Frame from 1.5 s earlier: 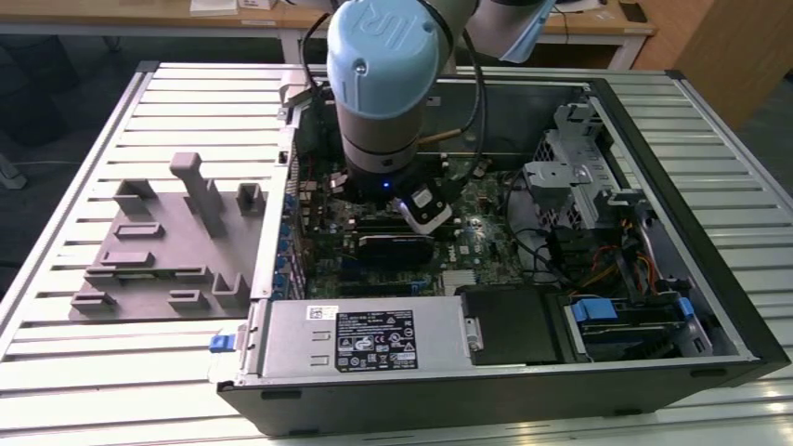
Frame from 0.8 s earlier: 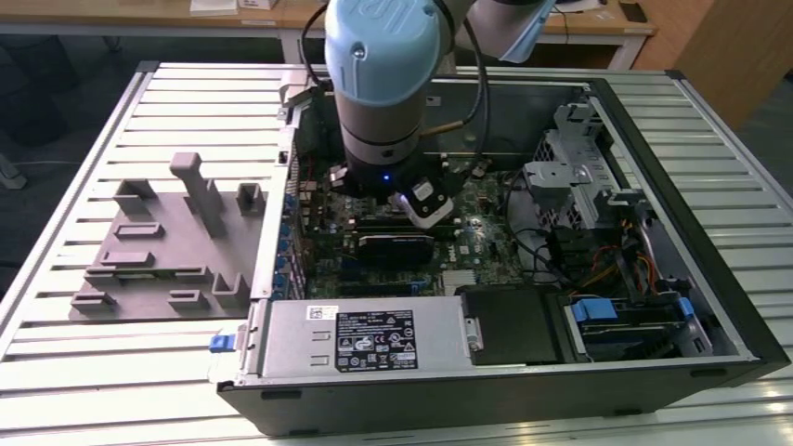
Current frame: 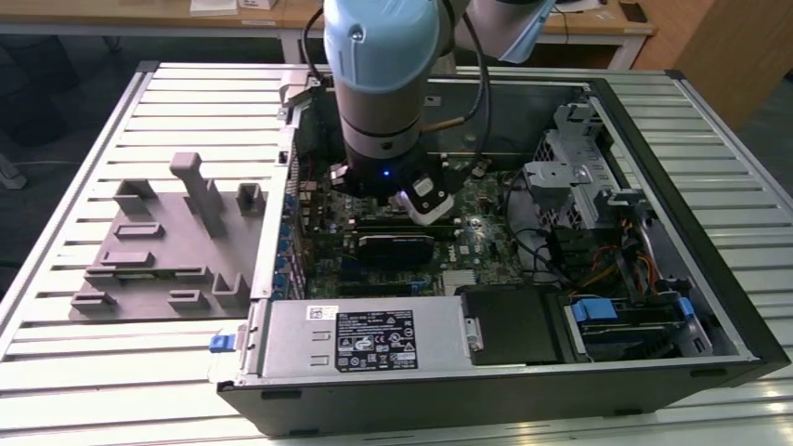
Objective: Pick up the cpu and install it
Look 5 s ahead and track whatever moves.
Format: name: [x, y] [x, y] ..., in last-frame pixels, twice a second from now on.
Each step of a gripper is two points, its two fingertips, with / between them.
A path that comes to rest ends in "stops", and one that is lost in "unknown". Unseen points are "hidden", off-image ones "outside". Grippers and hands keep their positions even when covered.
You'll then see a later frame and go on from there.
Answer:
gripper: [383, 200]/[383, 200] [385, 196]/[384, 196] [387, 193]/[386, 193] [390, 195]/[389, 195] [393, 196]/[393, 196] [397, 196]/[396, 197] [399, 195]/[398, 195] [401, 193]/[400, 193] [406, 193]/[406, 193] [412, 192]/[411, 192] [415, 189]/[414, 189]

